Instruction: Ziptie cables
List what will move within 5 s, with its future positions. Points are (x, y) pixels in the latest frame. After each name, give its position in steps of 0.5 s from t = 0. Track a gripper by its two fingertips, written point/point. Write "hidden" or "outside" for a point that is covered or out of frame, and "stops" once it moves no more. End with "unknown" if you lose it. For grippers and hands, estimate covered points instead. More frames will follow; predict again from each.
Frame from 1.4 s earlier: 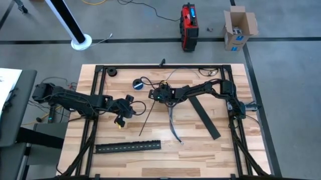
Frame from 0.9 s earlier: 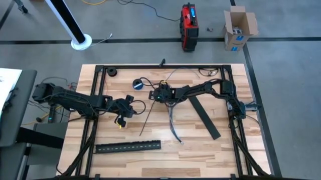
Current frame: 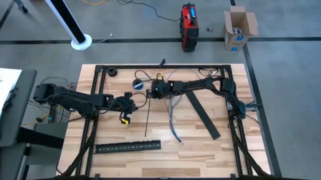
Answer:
left gripper: (138, 107)/(137, 109) (138, 107)/(138, 109) (139, 107)/(138, 109) (140, 108)/(139, 110) (143, 112)/(142, 114) (147, 115)/(145, 118) (148, 116)/(147, 118) (149, 117)/(147, 119) (148, 119)/(147, 120) (148, 120)/(147, 122) (149, 122)/(148, 123)

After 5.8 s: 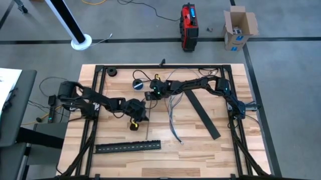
black zip tie: (149, 116) (152, 110) (153, 103) (153, 101) (148, 96) (148, 90) (149, 87) stops
left gripper: (149, 120)/(148, 121) (145, 105)/(144, 106) (147, 103)/(147, 105) (149, 101)/(148, 104) (146, 97)/(146, 100) (143, 95)/(143, 100) (148, 91)/(147, 95) (149, 89)/(148, 93) (152, 94)/(151, 95) stops
right gripper: (150, 97)/(152, 98) (151, 91)/(153, 91) (152, 84)/(153, 84) (151, 80)/(152, 81) (147, 74)/(147, 76) (147, 67)/(147, 69) (147, 65)/(147, 66) (146, 60)/(146, 62) stops

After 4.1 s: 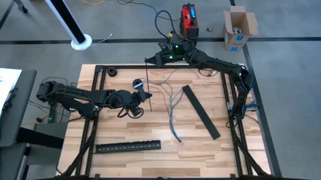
black zip tie: (148, 84) (148, 85) (148, 85) (148, 86) (139, 83) (133, 81) (134, 80) (135, 80) stops
left gripper: (152, 94)/(152, 96) (151, 94)/(151, 96) (151, 94)/(151, 96) (150, 94)/(150, 96) (145, 86)/(145, 87) (141, 80)/(142, 82) stops
right gripper: (144, 60)/(144, 62) (145, 59)/(145, 61) (145, 58)/(145, 60) (145, 57)/(146, 58) (145, 67)/(148, 65) (149, 67)/(151, 68) (152, 62)/(152, 68) (149, 62)/(148, 69) (145, 63)/(143, 70) (143, 62)/(142, 68) (143, 61)/(143, 67)

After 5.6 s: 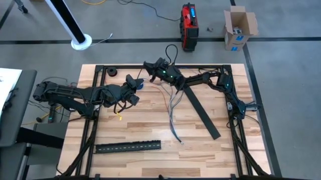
left gripper: (143, 80)/(144, 81) (144, 80)/(144, 81) (144, 80)/(145, 82) (144, 80)/(145, 82) (144, 80)/(145, 82) (144, 80)/(145, 81) (144, 79)/(144, 81) (143, 80)/(144, 82) (141, 80)/(144, 86) (138, 90)/(140, 93) (136, 93)/(137, 95)
right gripper: (143, 62)/(143, 66) (144, 61)/(143, 65) (144, 60)/(143, 63) (143, 59)/(142, 62) (142, 59)/(141, 61) (142, 60)/(141, 61) (141, 60)/(141, 61) (141, 60)/(140, 62) (140, 61)/(140, 63) (139, 63)/(138, 65) (136, 68)/(136, 69)

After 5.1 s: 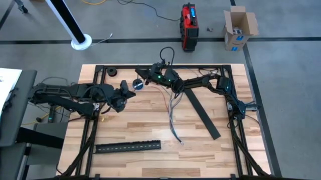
black zip tie: (136, 86) (136, 88) (134, 92) (130, 92) (135, 95) (133, 98) stops
left gripper: (135, 93)/(136, 95) (138, 102)/(138, 104) (126, 107)/(125, 109) (117, 110)/(116, 112) (111, 103)/(108, 114) (118, 113)/(117, 116) (124, 111)/(121, 115) (126, 110)/(125, 113) (130, 110)/(130, 112) (135, 111)/(134, 113) (136, 110)/(136, 111)
right gripper: (135, 69)/(135, 71) (136, 68)/(135, 70) (134, 74)/(133, 76) stops

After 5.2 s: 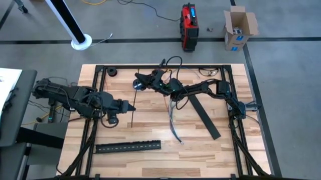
black zip tie: (135, 98) (134, 92) (134, 87) (133, 82) (133, 80) (132, 81) stops
left gripper: (136, 109)/(135, 110) (140, 96)/(140, 97) (138, 92)/(138, 93) (136, 87)/(136, 89) (135, 86)/(135, 88) (133, 88)/(133, 89) stops
right gripper: (135, 73)/(134, 75) (133, 72)/(133, 73) (133, 69)/(133, 70) (133, 66)/(133, 67) (132, 66)/(132, 67) (130, 67)/(130, 69) (128, 69)/(128, 71) (128, 69)/(128, 71) (127, 70)/(127, 71) stops

